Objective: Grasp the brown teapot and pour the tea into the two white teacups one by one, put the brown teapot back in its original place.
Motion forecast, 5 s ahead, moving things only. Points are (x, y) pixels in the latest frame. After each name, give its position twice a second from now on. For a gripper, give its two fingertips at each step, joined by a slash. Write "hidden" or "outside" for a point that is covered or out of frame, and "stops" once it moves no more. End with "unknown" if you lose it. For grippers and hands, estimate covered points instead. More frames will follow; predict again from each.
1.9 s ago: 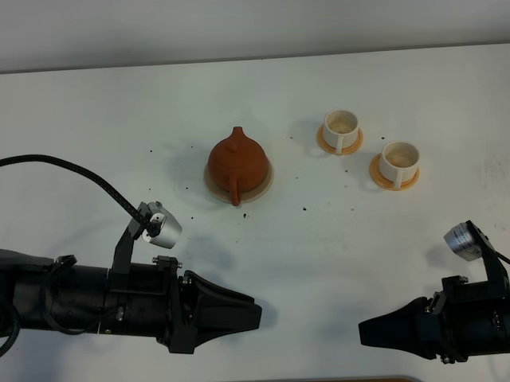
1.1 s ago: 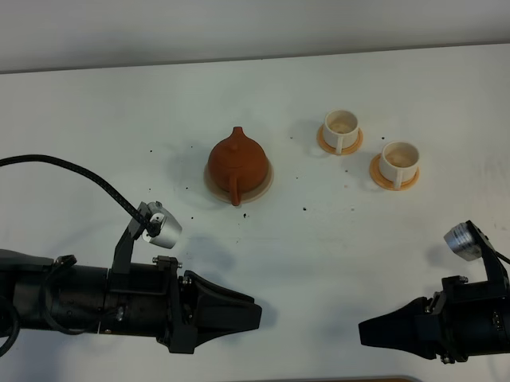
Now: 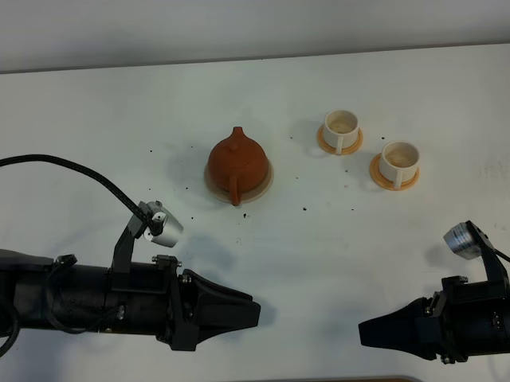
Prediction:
left gripper: (259, 315)/(252, 303) (265, 291)/(258, 281) (266, 252)/(258, 242) (239, 206)/(230, 199) (218, 177)/(209, 173) (213, 176)/(203, 174) (214, 179)/(203, 176) (214, 181)/(203, 177) (214, 181)/(203, 177) (214, 181)/(203, 177) (207, 177)/(198, 170)
right gripper: (360, 336)/(359, 327) (357, 317)/(356, 308) (371, 290)/(370, 282) outside outside outside outside outside outside outside outside

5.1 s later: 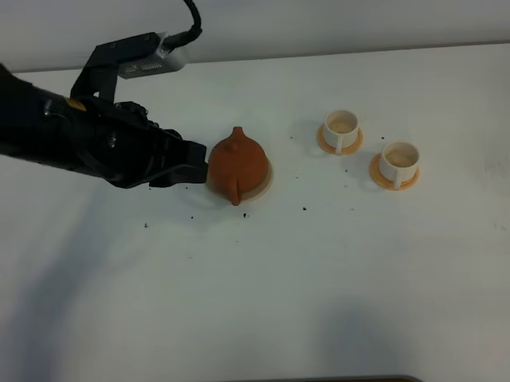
left gripper: (205, 175)/(196, 168) (193, 187)/(211, 189) (226, 177)/(243, 178) (220, 186)/(238, 188) (206, 192)/(224, 195) (212, 202)/(229, 204) (214, 196)/(232, 196) (215, 190)/(239, 190) stops

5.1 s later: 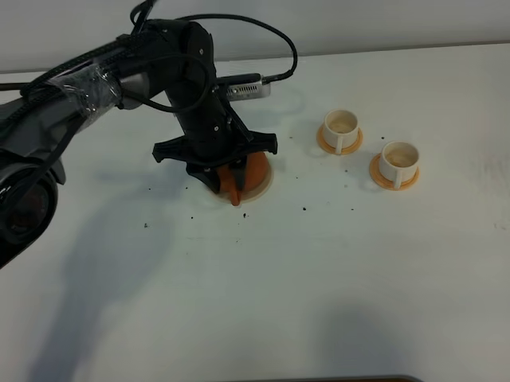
brown teapot: (237, 164) (237, 163) (237, 162) (233, 155) (244, 132) (271, 114) (312, 114) (342, 115) (354, 120) (356, 114) (362, 106)
left gripper: (217, 193)/(241, 190) (225, 193)/(240, 191) (225, 192)/(236, 191) (215, 182)/(226, 183) (216, 156)/(226, 159) (237, 132)/(243, 133) (280, 121)/(282, 116) (307, 119)/(309, 113) (320, 120)/(322, 113) (322, 109)/(326, 103) (329, 99)/(333, 93)

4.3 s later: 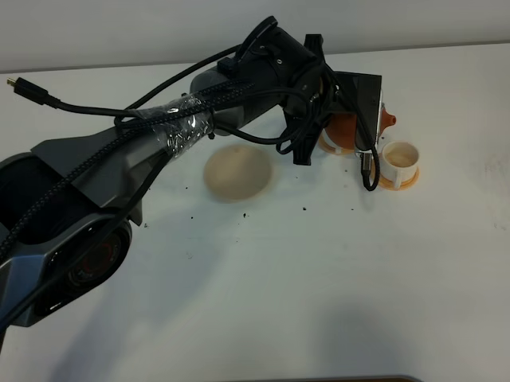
brown teapot: (354, 118) (360, 110) (366, 102) (371, 97) (367, 103) (369, 101) (377, 102) (377, 100) (379, 100) (379, 98) (382, 95)
left gripper: (320, 114)/(323, 107) (326, 104)/(330, 97) (332, 93)/(336, 87) (338, 85)/(343, 79) (337, 86)/(343, 79) (342, 80)/(348, 74) (352, 79)/(358, 73) (354, 75)/(360, 70) (358, 74)/(364, 68) (361, 70)/(366, 65) (365, 67)/(370, 61)

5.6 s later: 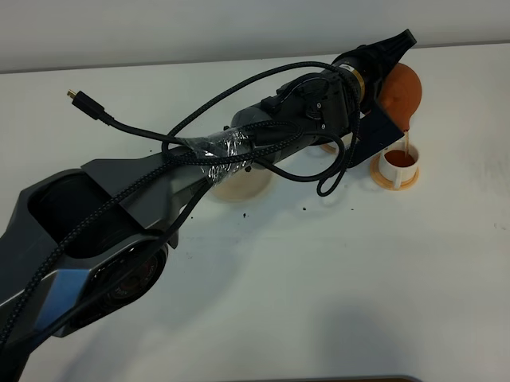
brown teapot: (391, 93) (390, 91) (390, 91) (390, 92) (386, 97) (381, 93) (373, 104) (357, 148) (350, 189) (346, 173) (286, 101)
left gripper: (375, 64)/(381, 58) (374, 62)/(380, 56) (374, 61)/(379, 56) (373, 62)/(378, 57) (364, 71)/(370, 66) (350, 78)/(355, 72) (334, 105)/(339, 101) (315, 162)/(322, 164) (313, 205)/(321, 207) (310, 189)/(317, 191) (248, 114)/(254, 116)

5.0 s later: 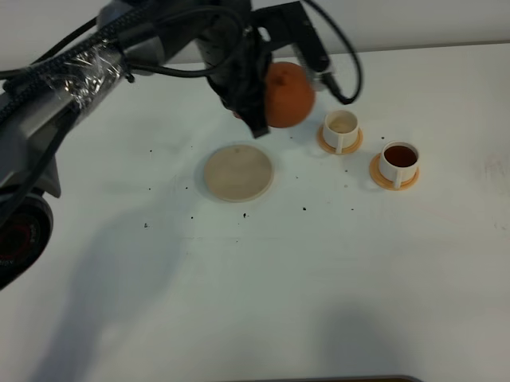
brown teapot: (280, 95) (280, 84) (294, 88) (300, 83) (311, 79) (313, 74) (318, 71) (320, 69) (326, 65) (331, 63) (335, 61)
left gripper: (242, 107)/(248, 109) (246, 87)/(250, 82) (262, 81)/(266, 75) (272, 68)/(277, 62) (286, 58)/(291, 52) (291, 49)/(296, 44) (300, 44)/(305, 38) (305, 40)/(310, 35) (314, 36)/(319, 31) (321, 34)/(326, 28) (327, 32)/(331, 26)

